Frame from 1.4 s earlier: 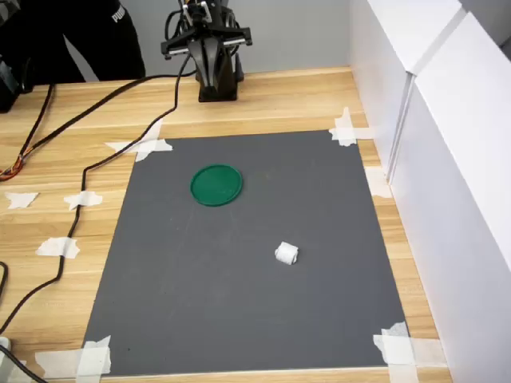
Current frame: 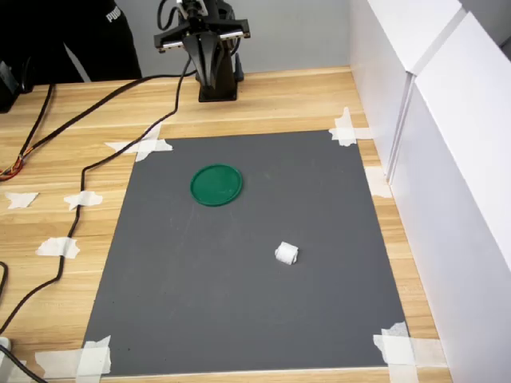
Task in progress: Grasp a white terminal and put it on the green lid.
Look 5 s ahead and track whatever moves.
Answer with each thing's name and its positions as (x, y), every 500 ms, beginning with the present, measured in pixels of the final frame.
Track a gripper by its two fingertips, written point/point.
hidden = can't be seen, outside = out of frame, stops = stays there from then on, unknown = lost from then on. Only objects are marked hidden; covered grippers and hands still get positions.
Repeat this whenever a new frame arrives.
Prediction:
white terminal: (287, 253) (287, 253) (287, 253) (287, 253) (287, 253) (287, 253) (287, 253) (285, 245) (282, 224) (279, 204) (260, 190)
gripper: (211, 90)/(211, 90) (208, 94)/(208, 94) (217, 111)/(215, 112) (254, 127)/(223, 159) (298, 169)/(276, 209) (302, 213)/(284, 252) (302, 226)/(284, 265) (300, 236)/(280, 273) (294, 243)/(281, 266) (289, 216)/(279, 231) (262, 152)/(251, 165)

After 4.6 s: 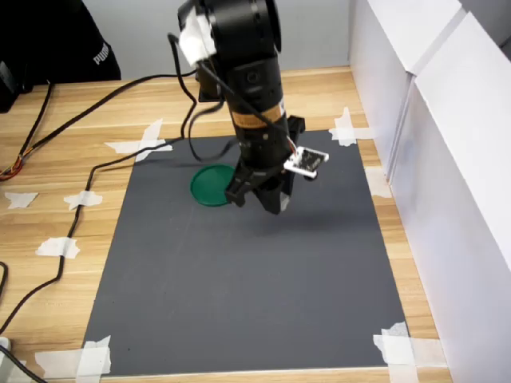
white terminal: (279, 199) (255, 188) (231, 176) (208, 164) (214, 170) (212, 180) (210, 185) (208, 189) stops
gripper: (284, 196)/(273, 211) (260, 147)/(248, 159) (229, 152)/(215, 162) (216, 161)/(202, 171) (224, 167)/(211, 178) (223, 168)/(209, 180) (225, 161)/(202, 178) (206, 118)/(204, 119) (181, 31)/(181, 31) (197, 78)/(197, 78) (200, 85)/(200, 85)

